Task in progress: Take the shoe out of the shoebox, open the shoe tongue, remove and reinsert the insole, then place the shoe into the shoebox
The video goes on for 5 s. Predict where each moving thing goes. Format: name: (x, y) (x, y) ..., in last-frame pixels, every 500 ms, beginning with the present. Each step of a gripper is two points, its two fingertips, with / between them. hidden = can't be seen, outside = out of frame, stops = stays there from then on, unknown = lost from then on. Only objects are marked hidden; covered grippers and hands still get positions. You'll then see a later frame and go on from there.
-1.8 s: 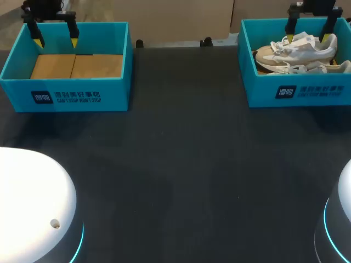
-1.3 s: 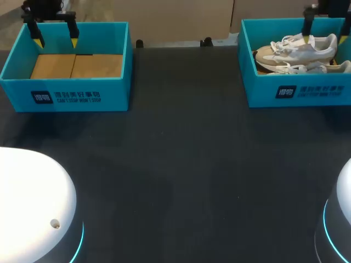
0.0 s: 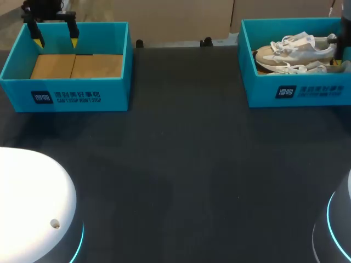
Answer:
white sneaker: (305, 77) (305, 77) (305, 77) (305, 72) (305, 61) (307, 45) (308, 28) (305, 28) (285, 37) (253, 52) (228, 72)
robot's right gripper: (341, 65)/outside (341, 73)/outside (340, 79)/outside (347, 77)/(350, 76) outside outside outside outside (339, 29)/(343, 28) (308, 41)/(313, 40) (285, 64)/(289, 63)

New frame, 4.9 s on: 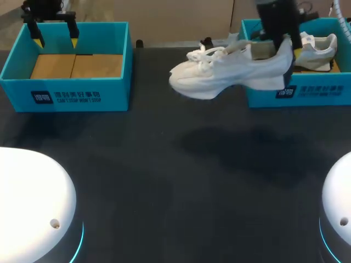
white sneaker: (232, 70) (211, 84) (199, 97) (199, 97) (192, 111) (185, 134) (185, 153) (184, 164) stops
robot's right gripper: (290, 59)/(294, 58) (271, 79)/(275, 79) (260, 94)/(264, 93) (259, 94)/(264, 93) (250, 108)/(254, 108) (239, 134)/(243, 134) (237, 151)/(241, 150) (236, 159)/(240, 159) (237, 161)/(241, 161) (224, 160)/(245, 157) (216, 151)/(245, 141)

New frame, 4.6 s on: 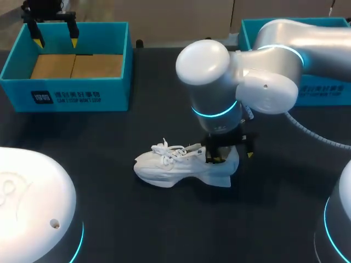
robot's right gripper: (222, 159)/(247, 155) (216, 149)/(245, 138) (224, 138)/(247, 118) (232, 135)/(252, 115) (245, 136)/(257, 114) (262, 146)/(263, 121) (267, 151)/(267, 125) (267, 150)/(267, 123) (272, 165)/(269, 138) (272, 173)/(270, 146) (271, 174)/(267, 148)

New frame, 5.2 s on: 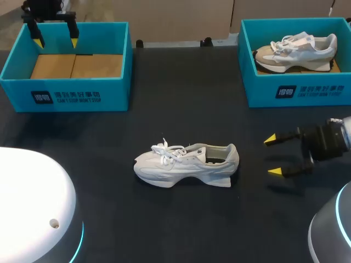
robot's left gripper: (45, 46)/(74, 46) (45, 46)/(74, 46) (45, 46)/(74, 46) (45, 46)/(74, 46) (45, 46)/(74, 46) (45, 46)/(74, 46) (45, 46)/(74, 46) (45, 46)/(74, 46) (45, 46)/(74, 46) (45, 46)/(74, 46) (49, 57)/(78, 54)
robot's right gripper: (269, 172)/(266, 146) (269, 171)/(265, 146) (257, 171)/(255, 147) (245, 178)/(244, 153) (230, 179)/(229, 155) (220, 179)/(219, 155) (214, 180)/(213, 157) stops

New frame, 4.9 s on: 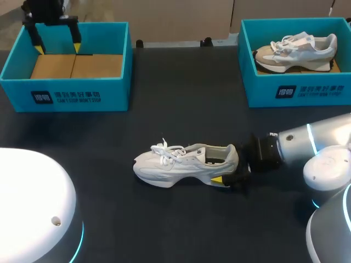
robot's left gripper: (47, 53)/(76, 51) (58, 69)/(89, 67) (86, 80)/(117, 78) (114, 95)/(145, 94) (134, 113)/(166, 112) (138, 116)/(170, 116) (145, 117)/(177, 119) (155, 127)/(187, 131) (171, 140)/(202, 145) (179, 147)/(209, 153) (180, 153)/(209, 159)

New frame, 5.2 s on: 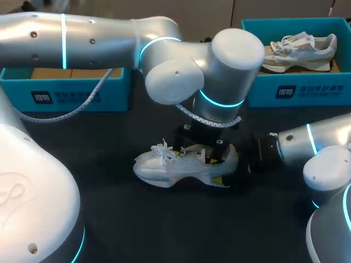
robot's left gripper: (179, 155)/(208, 161) (172, 157)/(200, 163) (161, 150)/(189, 154) (167, 149)/(187, 151) (167, 145)/(195, 153) (171, 144)/(193, 154) (173, 146)/(191, 154) (180, 148)/(187, 151) (182, 152)/(187, 154) (179, 154)/(183, 155) (165, 154)/(167, 154)

